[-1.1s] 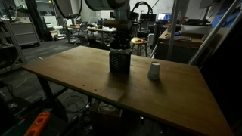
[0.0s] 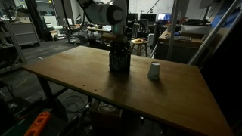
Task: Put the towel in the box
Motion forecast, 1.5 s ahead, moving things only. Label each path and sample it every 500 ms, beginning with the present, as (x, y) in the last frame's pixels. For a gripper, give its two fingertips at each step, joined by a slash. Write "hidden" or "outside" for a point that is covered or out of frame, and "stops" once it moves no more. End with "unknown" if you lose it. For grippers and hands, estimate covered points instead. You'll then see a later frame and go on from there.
gripper: (118, 61)/(118, 61) (121, 59)/(120, 59) (125, 50)/(124, 50) (127, 42)/(126, 41)

